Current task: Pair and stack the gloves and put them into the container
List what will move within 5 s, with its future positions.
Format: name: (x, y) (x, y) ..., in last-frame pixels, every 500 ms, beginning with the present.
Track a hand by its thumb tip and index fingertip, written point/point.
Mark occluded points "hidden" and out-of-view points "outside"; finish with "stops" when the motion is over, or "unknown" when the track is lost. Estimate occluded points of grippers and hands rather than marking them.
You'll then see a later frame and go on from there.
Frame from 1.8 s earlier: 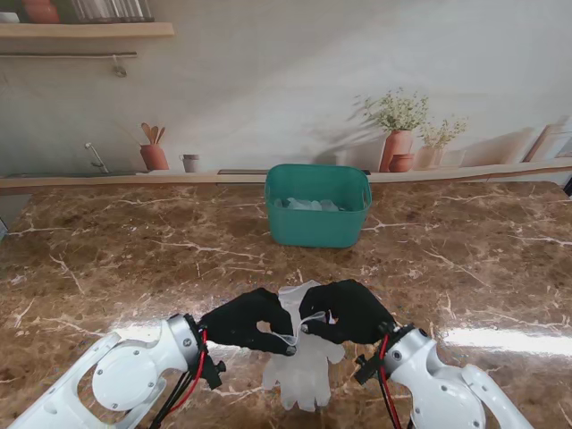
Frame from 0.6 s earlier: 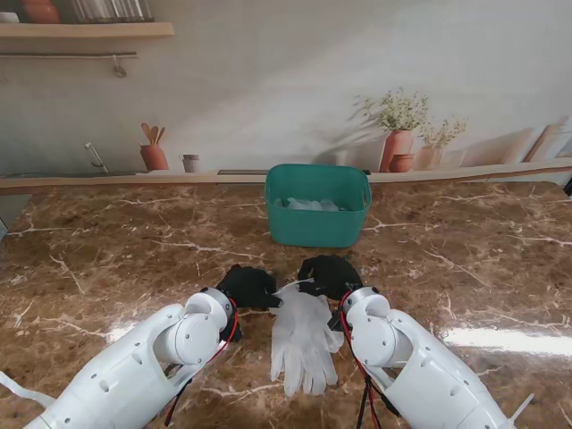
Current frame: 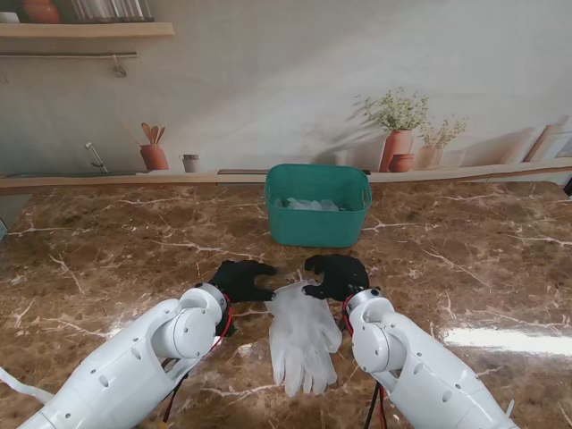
translucent white glove: (303, 338) (303, 338) (303, 338) (303, 336) (302, 318) (302, 303) (299, 316) (297, 319) stops
translucent white glove: (302, 335) (302, 335) (302, 335) (302, 334) (301, 317) (301, 303) (298, 317) (297, 320) stops
left black robot hand: (273, 296)/(276, 272) (261, 290)/(261, 262) (250, 285)/(249, 256) (245, 283)/(245, 254) (243, 282)/(242, 252) (243, 279)/(241, 250) (246, 277)/(242, 248) (244, 275)/(239, 246) (239, 273)/(234, 243) (235, 272)/(229, 242) (235, 273)/(228, 244)
right black robot hand: (304, 289)/(307, 267) (295, 296)/(295, 264) (293, 302)/(288, 267) (297, 300)/(289, 278) (301, 281)/(295, 266) (305, 277)/(302, 265) (299, 316)/(295, 302) (297, 317)/(289, 305) (293, 309)/(272, 302) (289, 312)/(252, 305) (294, 318)/(261, 309)

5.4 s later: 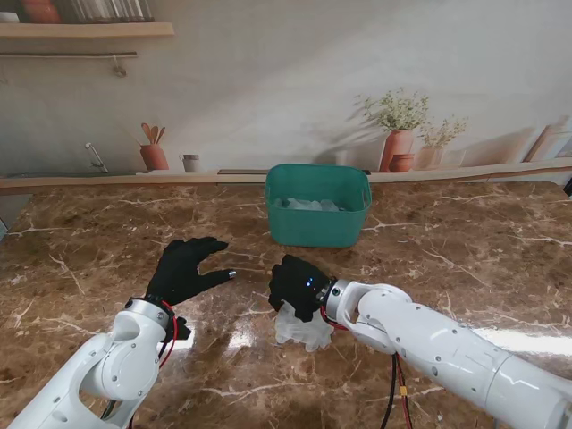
translucent white glove: (302, 322) (305, 322) (311, 314) (322, 315) (323, 315) (327, 315) (327, 306) (319, 277) (318, 246) (323, 218) (330, 198)
translucent white glove: (302, 323) (305, 323) (311, 315) (322, 316) (323, 316) (327, 316) (327, 306) (319, 278) (318, 247) (323, 219) (330, 199)
left black robot hand: (234, 273)/(228, 245) (235, 273)/(229, 245) (237, 273)/(231, 244) (240, 273)/(233, 245) (241, 273)/(235, 245) (242, 273)/(236, 245) (243, 275)/(238, 246) (245, 278)/(239, 249) (245, 280)/(239, 250) stops
right black robot hand: (297, 314)/(276, 307) (299, 310)/(283, 306) (312, 305)/(301, 300) (333, 314)/(322, 308) (337, 325)/(322, 318) (338, 328)/(320, 320) (335, 313)/(319, 308) (324, 283)/(309, 277) (321, 250)/(307, 245) (324, 219)/(310, 214) (330, 198)/(316, 192)

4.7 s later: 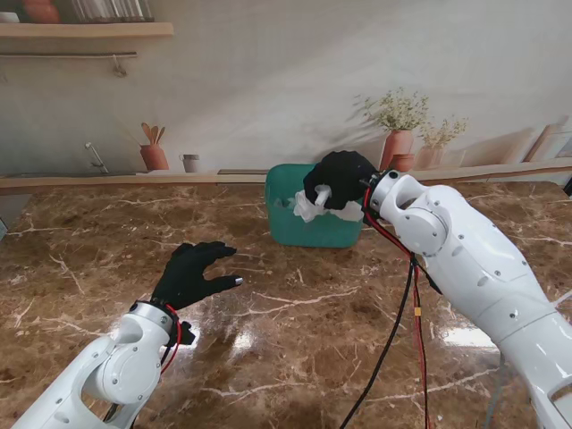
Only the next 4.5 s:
translucent white glove: (326, 205) (333, 192) (341, 179) (340, 177) (324, 197) (321, 202) stops
translucent white glove: (326, 206) (333, 193) (341, 180) (340, 178) (324, 198) (321, 204) stops
left black robot hand: (241, 281)/(236, 251) (241, 282)/(236, 253) (239, 285)/(233, 256) (239, 285)/(233, 256) (239, 285)/(233, 256) (238, 284)/(233, 256) (239, 283)/(234, 254) (244, 280)/(239, 250) (253, 282)/(251, 246) (256, 292)/(256, 251)
right black robot hand: (327, 205)/(312, 199) (332, 193)/(319, 186) (339, 179)/(327, 172) (337, 177)/(325, 169) (331, 189)/(318, 175) (331, 186)/(319, 167) (340, 198)/(327, 174) (348, 229)/(338, 198) (345, 271)/(344, 227) (337, 286)/(338, 243)

